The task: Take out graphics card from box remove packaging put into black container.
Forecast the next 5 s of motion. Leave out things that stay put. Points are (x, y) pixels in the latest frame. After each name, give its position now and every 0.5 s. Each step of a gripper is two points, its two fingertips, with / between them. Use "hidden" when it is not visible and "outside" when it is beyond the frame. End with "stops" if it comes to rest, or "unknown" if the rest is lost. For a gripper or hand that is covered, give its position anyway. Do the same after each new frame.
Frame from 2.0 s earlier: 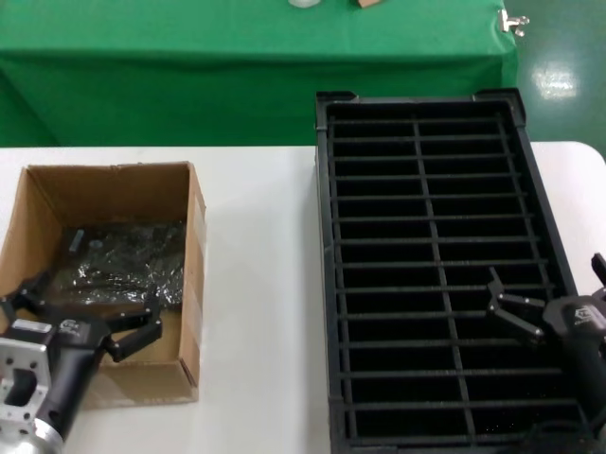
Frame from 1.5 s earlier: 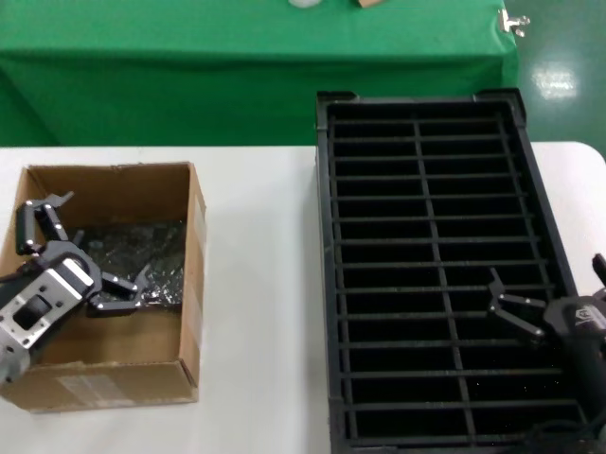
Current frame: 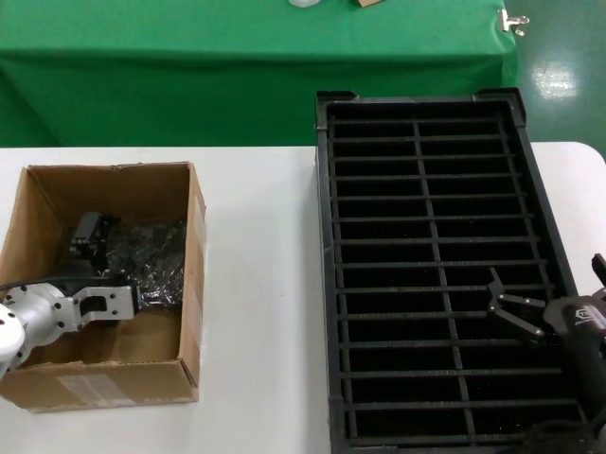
graphics card: (125, 262) (126, 258) (125, 255) (120, 255) (111, 248) (111, 212) (144, 210) (146, 209) (147, 221) stops
translucent anti-static bag: (119, 265) (120, 260) (119, 257) (113, 256) (102, 248) (93, 210) (124, 206) (126, 207) (126, 219) stops
robot's left gripper: (115, 223)/(126, 296) (119, 228)/(127, 283) (120, 244)/(124, 271) (117, 250)/(118, 261) (110, 237)/(111, 242) (78, 183)/(80, 189) (110, 194)/(113, 199) stops
robot's right gripper: (491, 274)/(592, 260) (491, 274)/(592, 260) (491, 274)/(592, 260) (491, 274)/(592, 260) (491, 274)/(592, 260) (491, 274)/(592, 260) (491, 274)/(592, 260) (426, 242)/(527, 214) (289, 225)/(375, 173) (259, 231)/(316, 179) (249, 227)/(272, 201)

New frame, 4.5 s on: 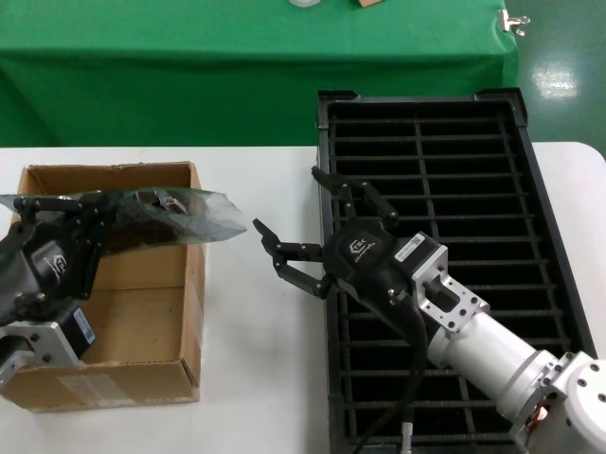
robot's right gripper: (259, 231)/(316, 179) (249, 227)/(272, 201) (228, 225)/(236, 216) (215, 231)/(219, 226) (207, 237)/(210, 232) (213, 224)/(215, 219) (199, 229)/(200, 224) (194, 224)/(195, 219) (187, 233)/(189, 228) (182, 239)/(183, 234) (177, 249)/(180, 235)

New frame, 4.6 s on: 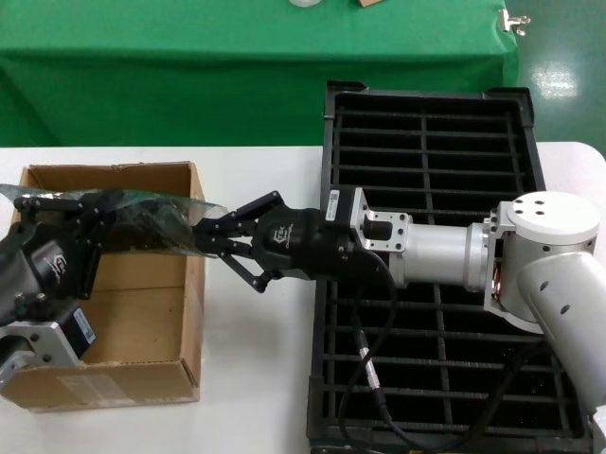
graphics card: (146, 224) (146, 220) (146, 217) (146, 220) (146, 220) (148, 212) (148, 212) (146, 218) (141, 224) (146, 219) (199, 201)
translucent anti-static bag: (119, 220) (119, 217) (119, 215) (119, 217) (120, 218) (126, 212) (128, 213) (122, 217) (115, 219) (111, 213) (119, 194)
robot's right gripper: (182, 240)/(184, 234) (174, 248)/(179, 229) (169, 235)/(174, 219) (168, 235)/(169, 229) (175, 237)/(178, 229) (174, 228)/(184, 199) (168, 237)/(187, 184) (158, 244)/(177, 193) (153, 235)/(161, 213) (155, 228)/(159, 217) (206, 200)/(210, 187)

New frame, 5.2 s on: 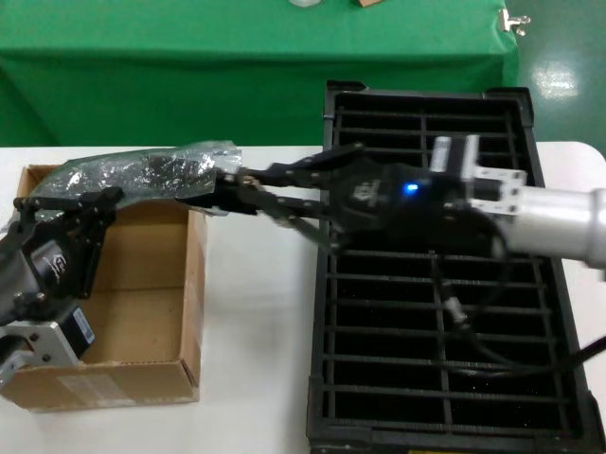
graphics card: (229, 194) (365, 209) (413, 284) (403, 320) (405, 322) (407, 325) (408, 327) (401, 329) (394, 340) (375, 345) (375, 345)
robot's right gripper: (251, 194)/(255, 181) (391, 216)/(393, 201) (419, 278)/(419, 264) (395, 313)/(394, 299) (395, 323)/(394, 310) (399, 321)/(398, 308) (399, 316)/(398, 303) (390, 322)/(389, 309) (386, 335)/(384, 319) (382, 336)/(378, 305) (341, 303)/(345, 228)

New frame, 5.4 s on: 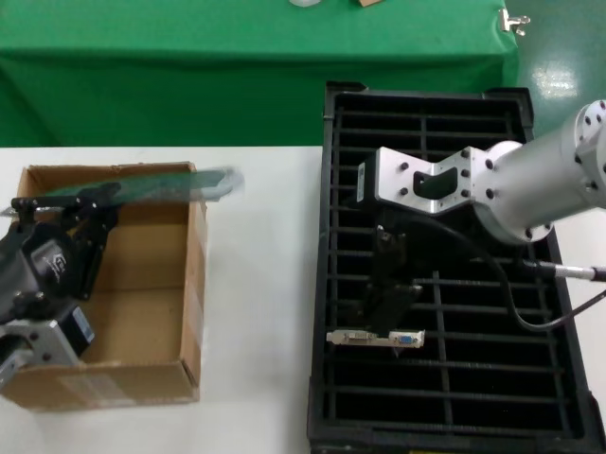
translucent anti-static bag: (128, 194) (121, 253) (98, 334) stops
robot's left gripper: (111, 193)/(116, 203) (112, 192)/(129, 215) (87, 190)/(145, 241) (60, 211)/(154, 261) (46, 246)/(153, 277) (44, 287)/(149, 294) stops
robot's right gripper: (338, 314)/(343, 216) (264, 320)/(282, 208) (223, 283)/(269, 176) (261, 233)/(335, 152) (364, 222)/(454, 177) (479, 268)/(579, 253) (486, 272)/(586, 259) stops

